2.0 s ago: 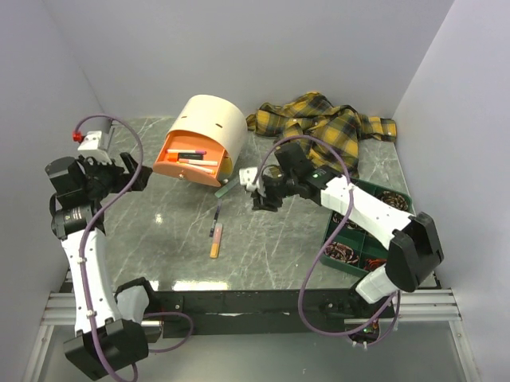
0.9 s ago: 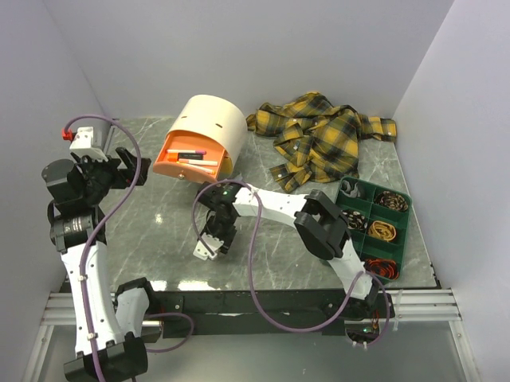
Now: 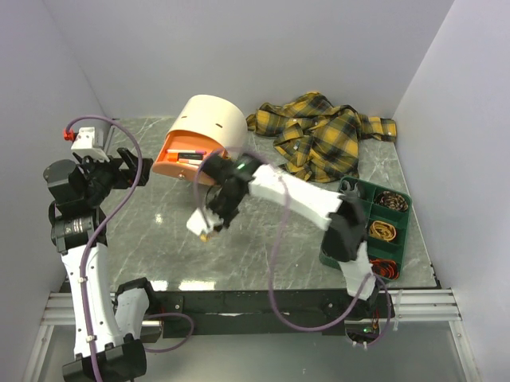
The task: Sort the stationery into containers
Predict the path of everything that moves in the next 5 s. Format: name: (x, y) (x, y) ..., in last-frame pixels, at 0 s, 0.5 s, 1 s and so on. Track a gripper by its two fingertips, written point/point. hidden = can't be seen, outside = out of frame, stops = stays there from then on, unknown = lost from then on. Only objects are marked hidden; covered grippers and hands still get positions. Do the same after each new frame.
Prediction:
orange highlighter: (212, 225) (193, 168) (189, 154) (192, 158) (194, 160) (194, 160) (194, 160) (194, 160) (190, 159) stops
robot's left gripper: (122, 159)/(151, 158) (118, 152)/(144, 150) (117, 152)/(143, 149) (117, 153)/(142, 150) (119, 158)/(144, 154) (114, 161)/(139, 156) stops
robot's right gripper: (216, 228)/(213, 226) (194, 157)/(194, 151) (184, 153)/(185, 144) (236, 147)/(236, 132) (258, 189)/(252, 176) (248, 187)/(242, 172) (244, 188)/(244, 188) (240, 190)/(240, 190) (232, 168)/(232, 168) (230, 168)/(230, 168) (232, 174)/(232, 174)

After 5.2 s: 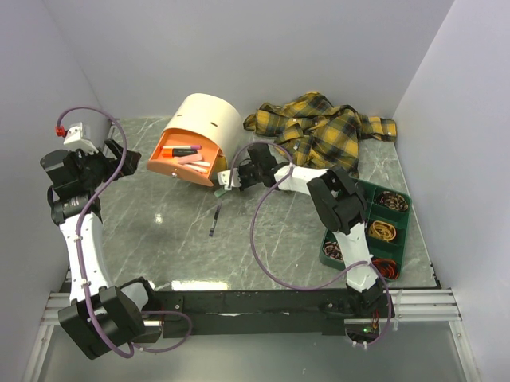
green highlighter: (229, 188) (229, 193) (230, 195) (230, 195) (230, 195) (233, 200) (232, 189) (224, 162) (200, 144) (187, 163) (192, 164)
dark purple pen: (215, 219) (215, 219) (215, 219) (215, 219) (215, 219) (216, 223) (218, 231) (220, 238) stops
robot's right gripper: (234, 178)/(234, 178) (242, 191)/(242, 191) (242, 185)/(241, 176) (244, 200)/(244, 190) (241, 207)/(242, 196) (239, 200)/(240, 196) (255, 212)/(256, 208) (233, 157)/(234, 152) (210, 155)/(212, 150) (196, 160)/(200, 150) (233, 203)/(230, 186)

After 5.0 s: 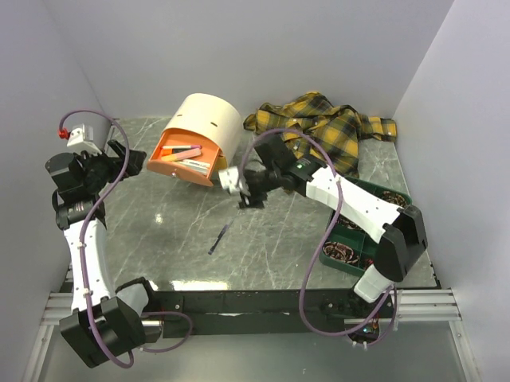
dark purple pen: (220, 238) (220, 238) (220, 238) (220, 238) (219, 237) (213, 227) (204, 207) (193, 159) (182, 138) (180, 136) (184, 145)
robot's right gripper: (237, 208)/(232, 191) (235, 236)/(225, 228) (230, 237)/(220, 229) (229, 233)/(224, 229) (228, 232)/(228, 232) (220, 219)/(220, 219) (217, 202)/(217, 202) (209, 164)/(209, 164) (197, 144)/(197, 144) (192, 142)/(192, 142) (189, 142)/(193, 133)

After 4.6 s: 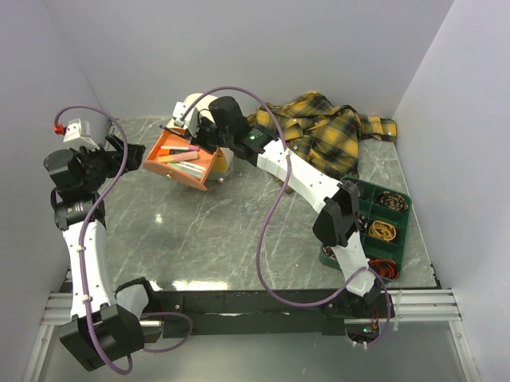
dark purple pen: (180, 135) (185, 148) (185, 148) (185, 148) hidden hidden hidden hidden hidden hidden hidden
orange drawer: (181, 161) (181, 161) (181, 161) (181, 161) (181, 161) (181, 160) (184, 156) (188, 150) (194, 137) stops
robot's left gripper: (119, 152)/(143, 146) (118, 151)/(142, 145) (118, 149)/(141, 143) (115, 146)/(139, 140) (112, 147)/(137, 141) (118, 156)/(143, 150) (122, 160)/(147, 154) (121, 159)/(146, 154) (120, 160)/(146, 154) (121, 156)/(145, 151) (129, 123)/(137, 120)
robot's right gripper: (191, 141)/(191, 141) (189, 143)/(193, 133) (187, 145)/(191, 134) (185, 150)/(187, 143) (183, 177)/(183, 177) (174, 181)/(174, 181) (173, 175)/(173, 175) (180, 157)/(180, 157) (194, 143)/(194, 143) (194, 143)/(194, 143) (235, 119)/(236, 118)

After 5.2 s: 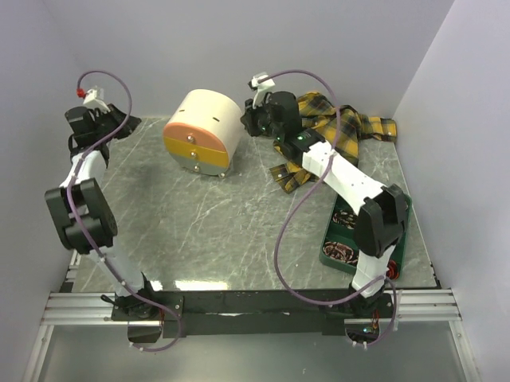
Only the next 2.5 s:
orange drawer: (194, 137) (197, 138) (202, 139) (207, 140) stops
robot's left gripper: (140, 120)/(141, 119) (166, 124)/(166, 124) (169, 137)/(169, 137) (164, 144)/(171, 142) (119, 147)/(143, 140) (129, 160)/(152, 154)
robot's right gripper: (242, 118)/(243, 118) (248, 129)/(248, 129) (242, 120)/(242, 120) (246, 123)/(250, 122) (275, 128)/(297, 128) (264, 157)/(287, 154)

